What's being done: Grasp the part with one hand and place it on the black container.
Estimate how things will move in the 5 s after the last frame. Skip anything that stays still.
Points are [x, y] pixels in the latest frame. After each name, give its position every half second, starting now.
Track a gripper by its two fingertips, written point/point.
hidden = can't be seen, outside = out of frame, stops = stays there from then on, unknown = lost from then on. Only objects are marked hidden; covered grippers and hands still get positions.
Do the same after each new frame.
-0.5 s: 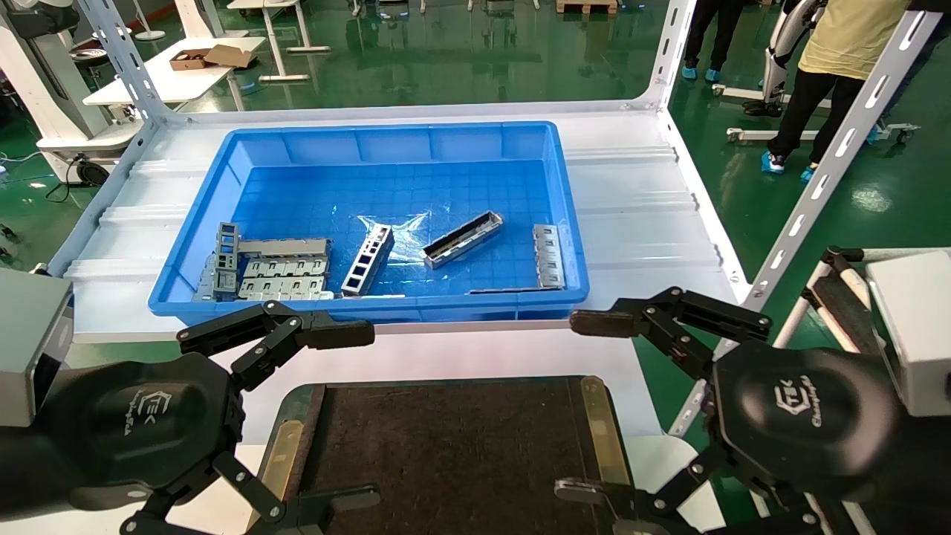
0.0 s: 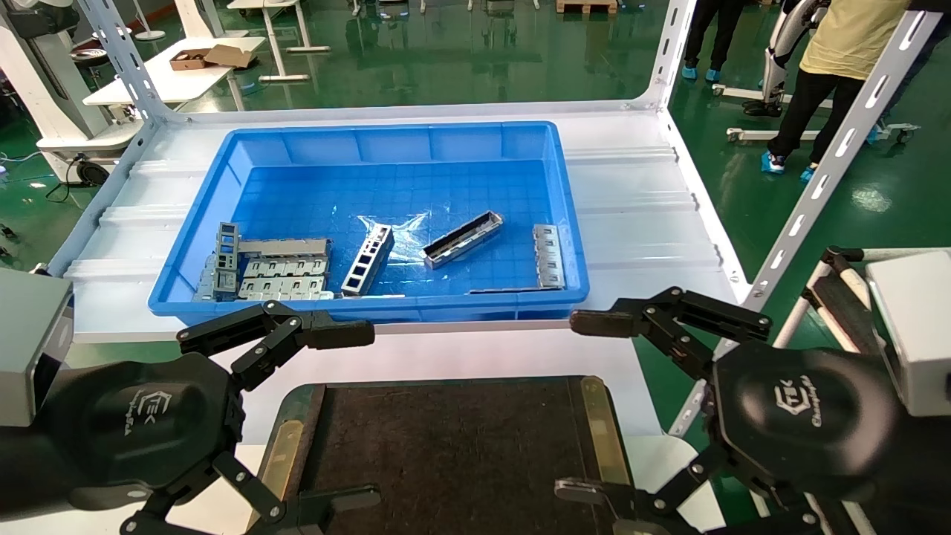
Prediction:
silver metal bracket: [462, 239] [462, 239] [462, 239] [462, 239] [462, 239] [462, 239] [462, 239] [462, 239] [461, 239] [463, 229] [473, 207]
robot's left gripper: [355, 483]/[353, 351] [355, 483]/[353, 351] [376, 451]/[367, 334] [440, 311]/[410, 239] [473, 226]/[435, 180] [483, 230]/[446, 190] [478, 242]/[441, 204] [475, 252]/[444, 221] [468, 252]/[450, 235] [465, 219]/[454, 212] [478, 192]/[467, 185]
robot's right gripper: [569, 488]/[571, 320] [569, 488]/[571, 320] [569, 488]/[571, 320] [569, 488]/[571, 320] [569, 488]/[571, 320] [569, 488]/[571, 320] [568, 487]/[570, 321] [559, 471]/[561, 330] [542, 434]/[545, 357] [538, 405]/[539, 382] [538, 397]/[538, 389]

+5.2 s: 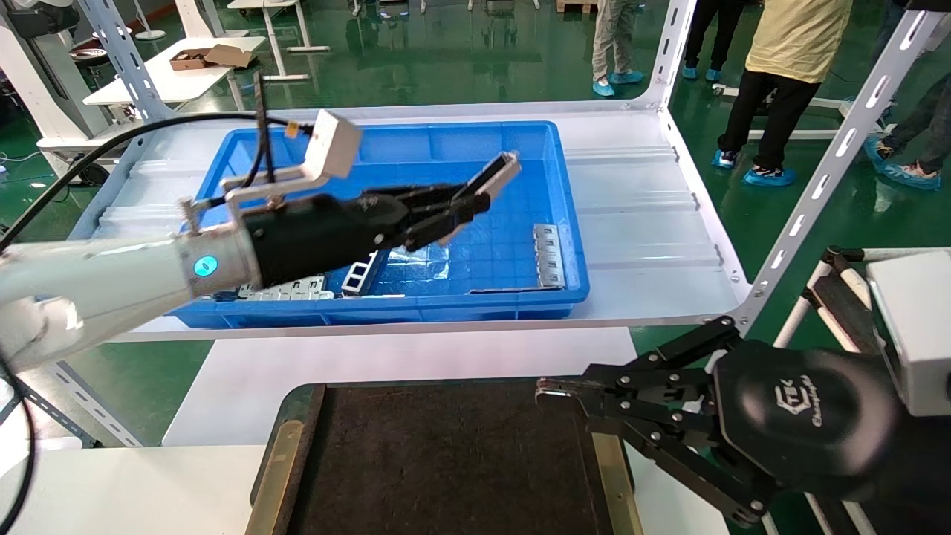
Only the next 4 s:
silver metal bracket: [477, 198] [469, 340] [460, 452] [447, 440] [452, 421] [448, 427] [447, 433] [456, 435] [458, 435]
robot's left gripper: [480, 212]/[470, 205] [477, 358]/[469, 348] [452, 450]/[442, 444] [452, 438]/[441, 437] [458, 425]/[447, 426] [453, 428]/[442, 430] [452, 432]/[442, 435] [468, 426]/[448, 429] [484, 446]/[449, 438]
robot's right gripper: [538, 397]/[538, 389] [538, 397]/[538, 389] [538, 397]/[538, 389] [538, 397]/[538, 389] [538, 397]/[538, 389] [537, 397]/[538, 389] [538, 399]/[538, 388] [539, 419]/[541, 369] [551, 457]/[555, 339]

